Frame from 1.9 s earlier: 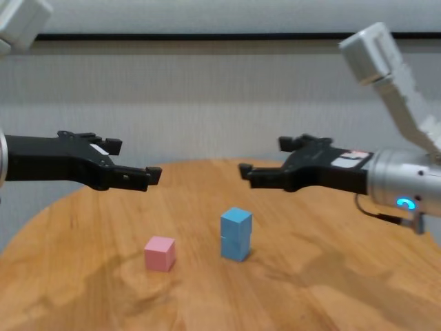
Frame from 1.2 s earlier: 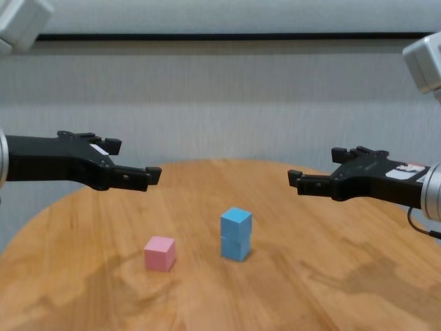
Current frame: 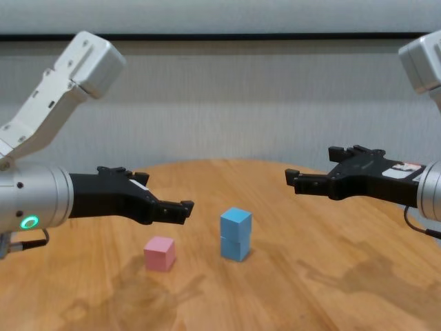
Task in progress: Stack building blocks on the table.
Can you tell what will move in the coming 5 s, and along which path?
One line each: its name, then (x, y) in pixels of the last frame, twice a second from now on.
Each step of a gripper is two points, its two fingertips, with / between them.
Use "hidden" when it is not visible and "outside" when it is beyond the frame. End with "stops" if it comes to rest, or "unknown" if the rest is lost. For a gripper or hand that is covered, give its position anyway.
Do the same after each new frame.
robot's left gripper: (141, 173)/(182, 199) (141, 187)/(184, 212) (150, 202)/(193, 227) (147, 209)/(190, 234) (144, 212)/(186, 237) (143, 219)/(184, 244) (143, 225)/(184, 250) (141, 231)/(182, 255) (138, 234)/(179, 258) (141, 237)/(179, 259) (148, 241)/(175, 257)

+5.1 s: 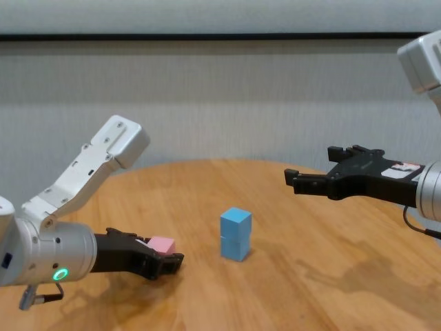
pink cube: (161, 254) (158, 237) (163, 192) (197, 169) (220, 173) (237, 178) (241, 187) (241, 192) (243, 196) (240, 199) (239, 200)
robot's left gripper: (150, 241)/(174, 256) (150, 229)/(167, 239) (162, 188)/(177, 198) (193, 164)/(208, 175) (217, 164)/(232, 176) (233, 169)/(248, 181) (236, 178)/(251, 188) (236, 183)/(252, 194) (238, 186)/(254, 197) (237, 190)/(252, 201) (235, 191)/(250, 202)

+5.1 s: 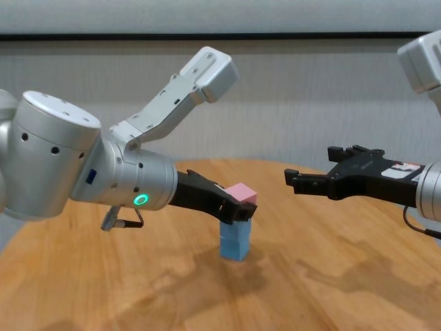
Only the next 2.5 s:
robot's left gripper: (235, 191)/(250, 202) (235, 189)/(251, 200) (229, 179)/(256, 197) (216, 151)/(254, 174) (177, 124)/(216, 149) (158, 122)/(197, 146)

